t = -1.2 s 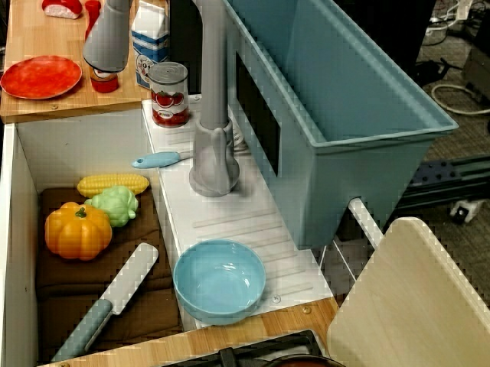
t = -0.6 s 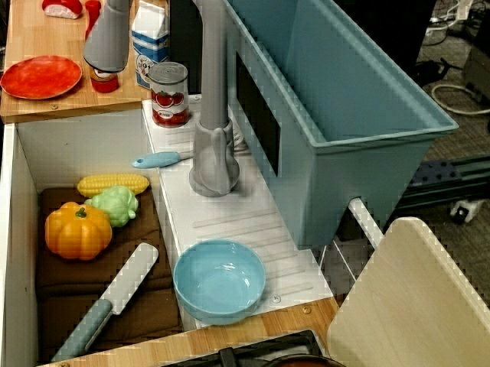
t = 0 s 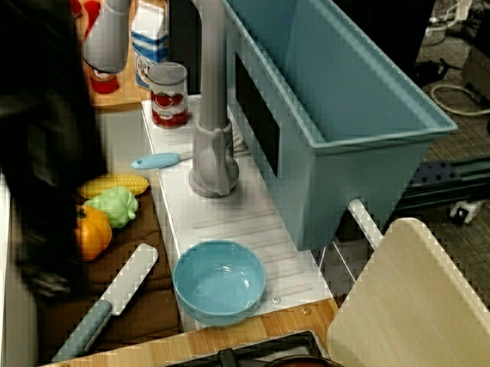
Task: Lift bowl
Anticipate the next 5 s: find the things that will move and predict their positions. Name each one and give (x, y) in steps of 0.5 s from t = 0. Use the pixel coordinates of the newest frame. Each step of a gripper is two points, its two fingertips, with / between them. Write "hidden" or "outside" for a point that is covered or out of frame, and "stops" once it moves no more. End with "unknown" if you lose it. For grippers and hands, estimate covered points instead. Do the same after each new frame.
light blue bowl: (220, 281) (220, 281) (220, 281) (220, 281) (220, 281) (220, 281) (220, 281) (203, 282) (187, 282) (171, 282) (160, 287)
black robot gripper: (32, 248)/(55, 301) (139, 240)/(156, 300) (154, 246)/(173, 306) (169, 253)/(189, 311) (182, 259)/(204, 316) (193, 264)/(215, 319) (204, 268)/(226, 322) (195, 274)/(218, 325) (185, 280)/(210, 329) (176, 286)/(201, 332) (173, 296)/(189, 325)

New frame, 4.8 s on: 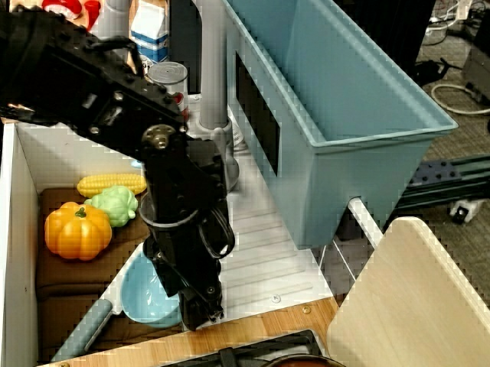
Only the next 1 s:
light blue bowl: (160, 288) (160, 286) (157, 277)
black robot gripper: (173, 294)/(192, 329) (172, 298)/(184, 321) (170, 292)/(178, 307)

